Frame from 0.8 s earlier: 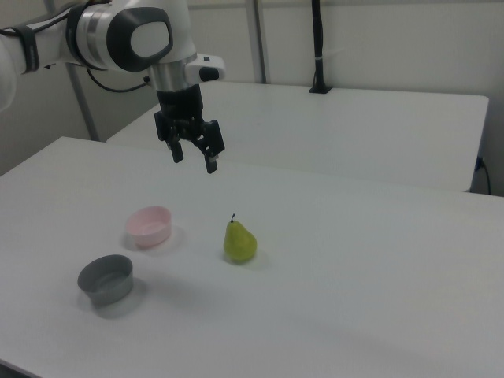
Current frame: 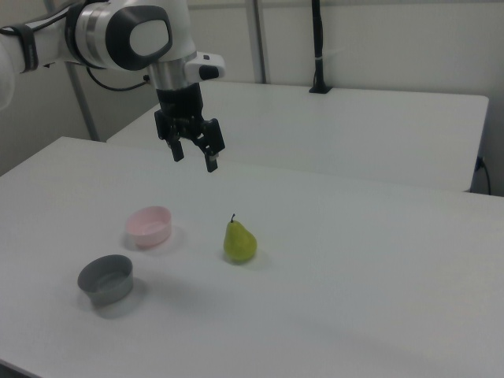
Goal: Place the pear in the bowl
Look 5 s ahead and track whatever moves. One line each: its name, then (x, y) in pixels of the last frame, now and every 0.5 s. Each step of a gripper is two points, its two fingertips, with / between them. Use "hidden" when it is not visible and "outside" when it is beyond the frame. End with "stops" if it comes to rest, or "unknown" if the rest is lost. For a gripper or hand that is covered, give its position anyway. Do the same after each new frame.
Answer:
green pear: (240, 241) (240, 241) (240, 241) (240, 241) (240, 241) (240, 241) (239, 238) (237, 233) (227, 223) (206, 202) (184, 181)
gripper: (213, 170)/(182, 161) (208, 169)/(177, 160) (211, 175)/(178, 169) (233, 200)/(200, 195) (246, 222)/(213, 220) (255, 237)/(220, 237) (257, 242)/(223, 243) (255, 243)/(226, 244) (247, 216)/(216, 217) (246, 193)/(214, 193) (200, 185)/(171, 186)

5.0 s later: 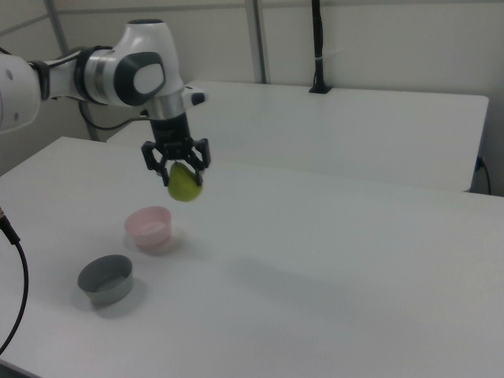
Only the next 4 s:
green pear: (184, 181) (144, 172) (144, 189) (146, 207) (148, 217) stops
gripper: (200, 185)/(171, 186) (157, 174)/(128, 177) (154, 190)/(126, 193) (159, 208)/(132, 212) (161, 210)/(131, 215) (162, 205)/(129, 210) (155, 169)/(120, 171) (186, 156)/(151, 153) (228, 166)/(193, 158)

